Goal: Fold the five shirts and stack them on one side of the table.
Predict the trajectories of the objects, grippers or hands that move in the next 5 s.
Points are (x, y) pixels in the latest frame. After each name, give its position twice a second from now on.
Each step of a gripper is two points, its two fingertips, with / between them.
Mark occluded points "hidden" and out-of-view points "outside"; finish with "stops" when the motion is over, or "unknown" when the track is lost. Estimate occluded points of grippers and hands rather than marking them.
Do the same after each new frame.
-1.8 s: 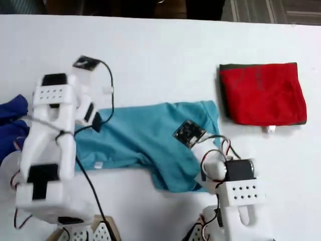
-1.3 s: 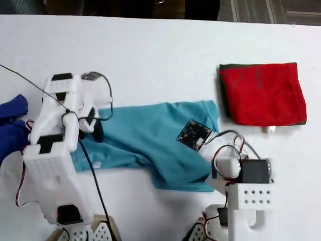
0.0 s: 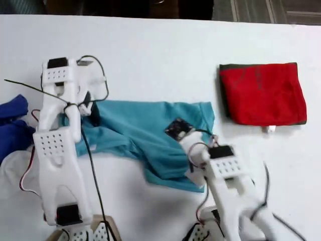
left gripper: (96, 126)/(83, 123) (96, 126)/(83, 123) (96, 126)/(83, 123) (93, 132)/(78, 129) (88, 143)/(72, 140) (82, 149)/(65, 145) (78, 134)/(62, 131) (80, 111)/(67, 109) (70, 104)/(62, 104) (78, 96)/(71, 98) (83, 92)/(75, 95)
right gripper: (187, 175)/(193, 171) (184, 164)/(191, 160) (182, 165)/(188, 160) (178, 140)/(186, 135) (180, 116)/(187, 112) (186, 105)/(194, 102) (185, 96)/(192, 94) (176, 102)/(184, 99) (181, 139)/(188, 135) (184, 138)/(191, 134) (182, 134)/(189, 130)

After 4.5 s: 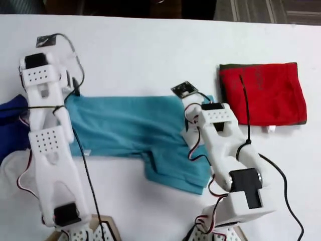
left gripper: (78, 96)/(71, 98) (83, 92)/(75, 95) (88, 87)/(79, 91) (86, 92)/(77, 95) (74, 97)/(66, 99) (74, 99)/(64, 101) (85, 125)/(75, 124) (89, 136)/(80, 134) stops
right gripper: (184, 138)/(191, 134) (182, 134)/(189, 130) (180, 131)/(188, 127) (178, 131)/(186, 127) (177, 131)/(185, 127) (181, 137)/(189, 133) (180, 166)/(187, 161) (168, 190)/(176, 184) (167, 188)/(175, 182) (170, 191)/(177, 182) (172, 194)/(180, 183)

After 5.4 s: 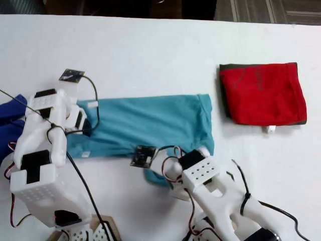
teal shirt: (143, 136) (143, 136) (143, 136) (140, 132) (137, 125) stops
left gripper: (89, 136)/(80, 134) (89, 136)/(80, 134) (89, 136)/(80, 134) (89, 136)/(80, 134) (89, 136)/(80, 134) (89, 136)/(80, 134) (89, 136)/(80, 134) (89, 136)/(80, 134) (82, 135)/(71, 133) (71, 133)/(60, 131) (72, 135)/(63, 133)
right gripper: (172, 194)/(180, 183) (171, 193)/(177, 186) (170, 186)/(175, 181) (174, 160)/(179, 156) (177, 125)/(182, 121) (173, 115)/(179, 111) (179, 110)/(185, 106) (197, 111)/(204, 107) (203, 122)/(211, 117) (216, 147)/(224, 143) (220, 165)/(228, 161)

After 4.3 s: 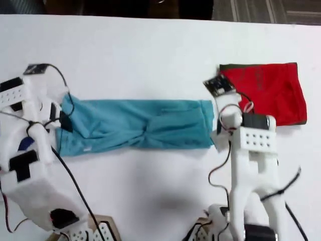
teal shirt: (136, 125) (136, 125) (135, 125) (123, 125) (124, 125) (141, 125) (147, 124) (150, 124) stops
left gripper: (71, 132)/(59, 131) (71, 134)/(62, 132) (72, 136)/(65, 134) (53, 130)/(48, 129) (78, 119)/(73, 118) (137, 117)/(132, 115) (159, 114)/(153, 111) (172, 109)/(162, 105) (172, 108)/(162, 104) (168, 108)/(159, 103) (164, 107)/(156, 103)
right gripper: (214, 140)/(222, 136) (218, 158)/(226, 154) (223, 175)/(231, 172) (226, 186)/(234, 183) stops

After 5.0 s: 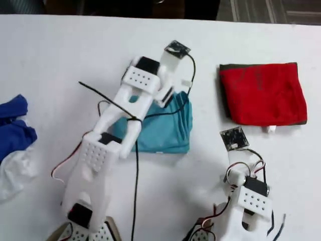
teal shirt: (152, 123) (152, 123) (152, 123) (152, 124) (152, 124) (152, 124) (156, 125) (158, 126) (157, 125) (155, 125) (154, 124)
left gripper: (164, 107)/(156, 103) (172, 102)/(164, 98) (180, 97)/(171, 94) (179, 105)/(171, 101) (191, 108)/(184, 104) (188, 115)/(182, 111) (193, 122)/(187, 117) (185, 119)/(179, 115) (166, 111)/(158, 109) (146, 103)/(138, 102) (134, 102)/(125, 101)
right gripper: (226, 187)/(234, 184) (235, 189)/(243, 188) (245, 191)/(253, 192) (242, 193)/(250, 195) (242, 194)/(250, 196) (242, 194)/(250, 196) (242, 194)/(250, 196) (232, 184)/(239, 184) (214, 166)/(222, 164) (197, 148)/(205, 144) (188, 142)/(195, 137)

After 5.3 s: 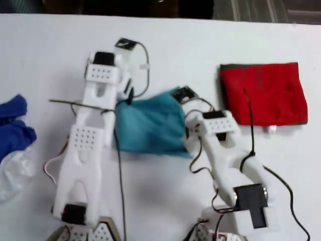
teal shirt: (153, 124) (154, 124) (154, 124) (155, 124) (155, 124) (157, 124) (156, 124) (156, 124) (157, 121) (176, 102) (238, 80)
left gripper: (129, 104)/(121, 103) (126, 93)/(117, 93) (125, 117)/(116, 116) (123, 139)/(115, 136) (124, 150)/(115, 145) (124, 142)/(116, 138) (92, 132)/(82, 130) (65, 124)/(54, 124) stops
right gripper: (185, 143)/(192, 138) (190, 130)/(198, 126) (183, 111)/(191, 108) (177, 97)/(185, 95) (177, 102)/(185, 100) (188, 93)/(196, 91) (177, 109)/(186, 107) (168, 121)/(177, 119) (170, 116)/(175, 114) (186, 91)/(191, 89) (236, 80)/(241, 79)

